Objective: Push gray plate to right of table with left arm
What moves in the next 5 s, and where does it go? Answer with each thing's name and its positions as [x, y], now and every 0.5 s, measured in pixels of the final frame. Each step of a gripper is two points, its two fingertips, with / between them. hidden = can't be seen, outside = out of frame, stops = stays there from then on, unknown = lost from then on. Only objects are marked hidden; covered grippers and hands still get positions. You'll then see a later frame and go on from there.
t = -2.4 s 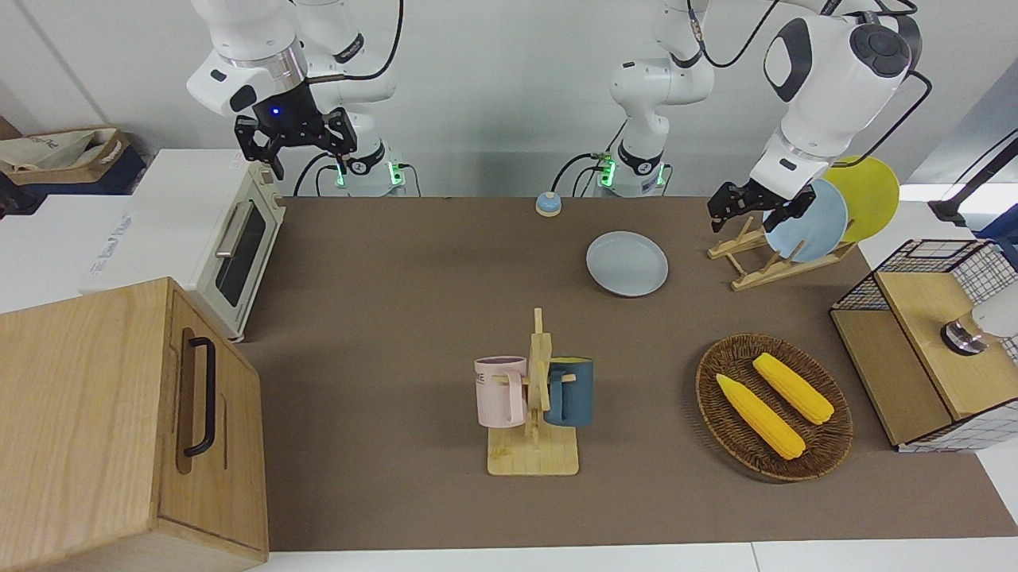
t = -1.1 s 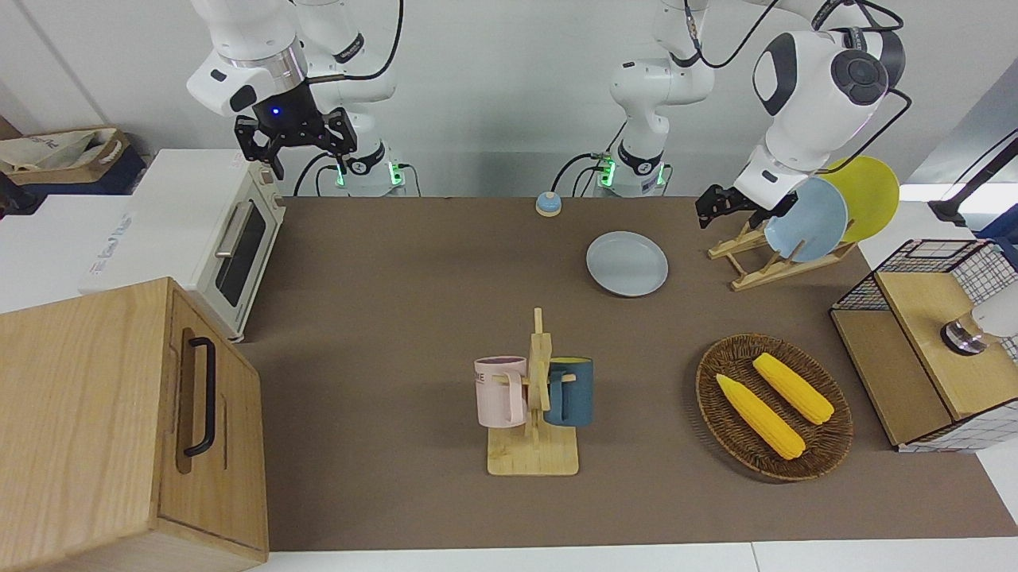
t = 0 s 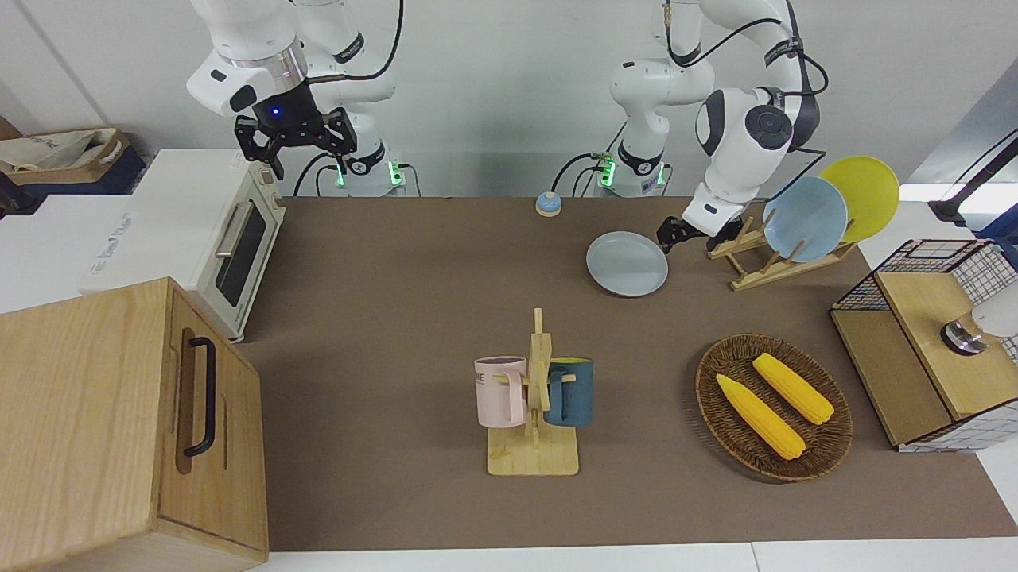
gray plate: [627, 264] [627, 264] [627, 264] [626, 264] [625, 265] [621, 268] [596, 271] [565, 274] [534, 276] [500, 277] [466, 278]
robot's left gripper: [667, 250]/[708, 248] [657, 257]/[695, 254] [652, 261]/[689, 258] [650, 265]/[684, 262] [654, 268]/[666, 267] [657, 267]/[661, 267] [640, 266]/[642, 266] [603, 265]/[604, 265] [565, 268]/[566, 267] [527, 264]/[529, 263] [496, 262]/[497, 261]

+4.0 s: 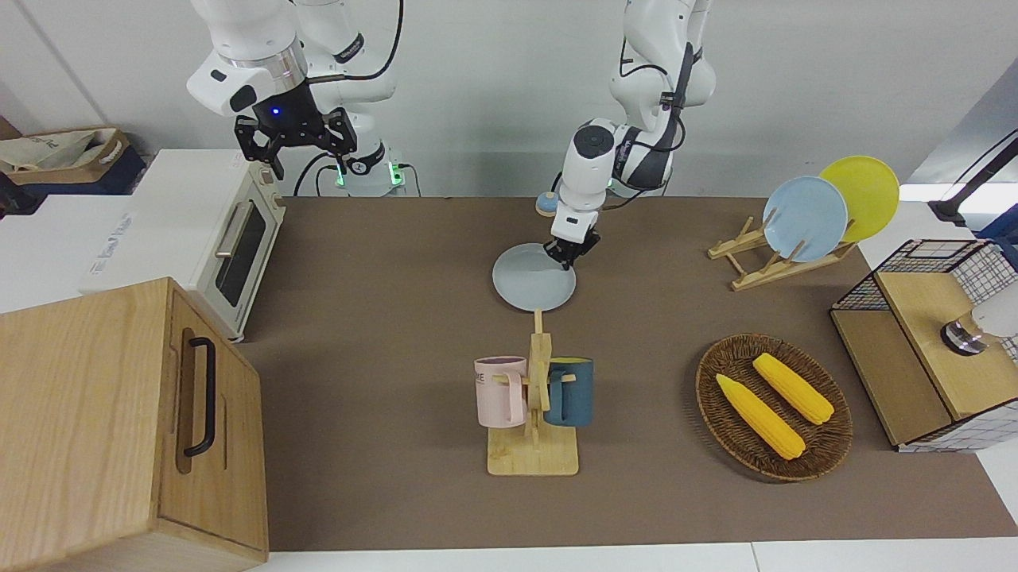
gray plate: [534, 276] [500, 277] [466, 278] [439, 277] [425, 276] [410, 274] stops
robot's left gripper: [565, 268]/[566, 267] [527, 264]/[529, 263] [496, 262]/[497, 261] [467, 261]/[468, 260] [448, 257]/[449, 257] [439, 260]/[443, 259] [429, 266]/[458, 252] [447, 273]/[481, 256] [508, 276]/[545, 259] [587, 282]/[628, 265] [673, 260]/[718, 249]

